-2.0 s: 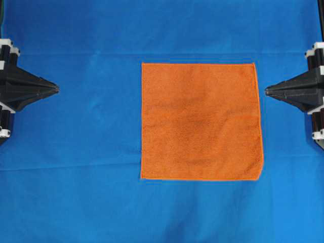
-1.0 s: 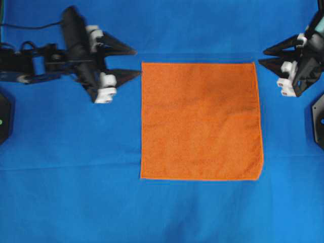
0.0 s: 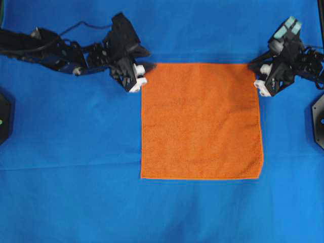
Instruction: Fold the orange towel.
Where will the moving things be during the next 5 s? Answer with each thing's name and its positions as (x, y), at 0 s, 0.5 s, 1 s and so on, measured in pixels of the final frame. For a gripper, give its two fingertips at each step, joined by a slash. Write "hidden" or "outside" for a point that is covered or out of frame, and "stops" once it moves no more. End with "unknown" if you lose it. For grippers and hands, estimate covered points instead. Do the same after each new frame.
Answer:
orange towel: (201, 121) (201, 121) (201, 121) (201, 124) (202, 139) (201, 148) stops
robot's left gripper: (152, 56)/(157, 67) (154, 64)/(155, 65) (155, 58)/(155, 60) (153, 72)/(154, 74) (153, 127)/(154, 129) (149, 171)/(149, 174) (147, 172)/(147, 175) (149, 157)/(148, 187) (152, 125)/(151, 153) (151, 108)/(152, 134) (148, 108)/(150, 133)
robot's right gripper: (247, 70)/(255, 60) (248, 68)/(253, 61) (250, 62)/(255, 55) (250, 73)/(255, 66) (259, 123)/(261, 115) (265, 162)/(266, 153) (259, 169)/(260, 160) (259, 179)/(261, 151) (257, 144)/(261, 116) (254, 129)/(261, 102) (249, 136)/(256, 110)

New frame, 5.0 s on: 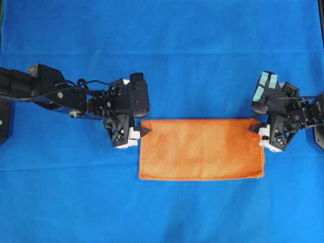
orange towel: (201, 149) (201, 147) (197, 146) (203, 132) (208, 115) (210, 94) (194, 91) (201, 94) (210, 100) (194, 102) (188, 102)
robot's left gripper: (149, 108)/(150, 133) (148, 122)/(148, 124) (145, 120)/(145, 123) (148, 117)/(148, 119) (156, 120)/(156, 122) (182, 141)/(181, 144) (204, 146)/(203, 149) (225, 149)/(224, 151) (222, 153)/(221, 155) (177, 153)/(177, 155) (175, 149)/(173, 160)
robot's right gripper: (249, 136)/(256, 110) (250, 129)/(252, 120) (249, 125)/(251, 116) (260, 110)/(263, 100) (256, 97)/(259, 88) (229, 49)/(234, 39) (189, 29)/(194, 19) (207, 30)/(212, 20) (213, 38)/(218, 29) (172, 44)/(176, 35) (171, 46)/(176, 35)

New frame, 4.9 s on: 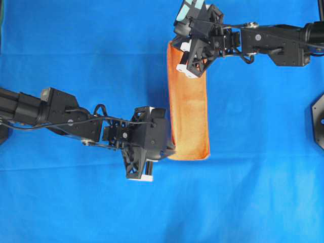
orange towel: (189, 102) (184, 100) (179, 101) (179, 101) (179, 101) (179, 101) (179, 101) (179, 101) (179, 100) (178, 98) (176, 91)
robot's left gripper: (175, 152)/(174, 156) (174, 146)/(171, 168) (140, 137)/(135, 160) (122, 108)/(119, 133) (92, 87)/(91, 113) (109, 79)/(109, 105) (141, 39)/(150, 65) (151, 33)/(161, 55) (154, 41)/(157, 47) (155, 44)/(157, 47) (156, 32)/(157, 35)
robot's right gripper: (171, 44)/(175, 35) (169, 54)/(180, 27) (193, 57)/(205, 29) (229, 85)/(237, 55) (242, 99)/(247, 67) (236, 81)/(245, 51) (207, 53)/(220, 29) (196, 57)/(209, 36) (199, 54)/(204, 45) (198, 56)/(202, 49) (201, 45)/(205, 38)

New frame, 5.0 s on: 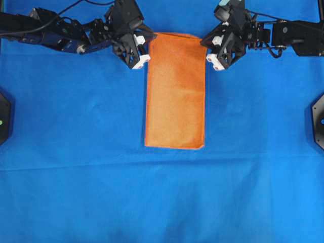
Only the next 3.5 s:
orange towel: (176, 91) (176, 97) (175, 103) (175, 108) (175, 111) (175, 113) stops
robot's left gripper: (156, 31)/(157, 34) (156, 27)/(158, 29) (155, 51)/(156, 54) (151, 104)/(151, 107) (148, 123)/(148, 126) (150, 115)/(149, 134) (139, 114)/(137, 135) (90, 99)/(87, 123)
robot's right gripper: (201, 44)/(206, 37) (201, 37)/(206, 30) (202, 59)/(206, 51) (201, 103)/(204, 94) (199, 129)/(201, 119) (198, 130)/(201, 119) (200, 145)/(204, 117) (236, 128)/(237, 95)

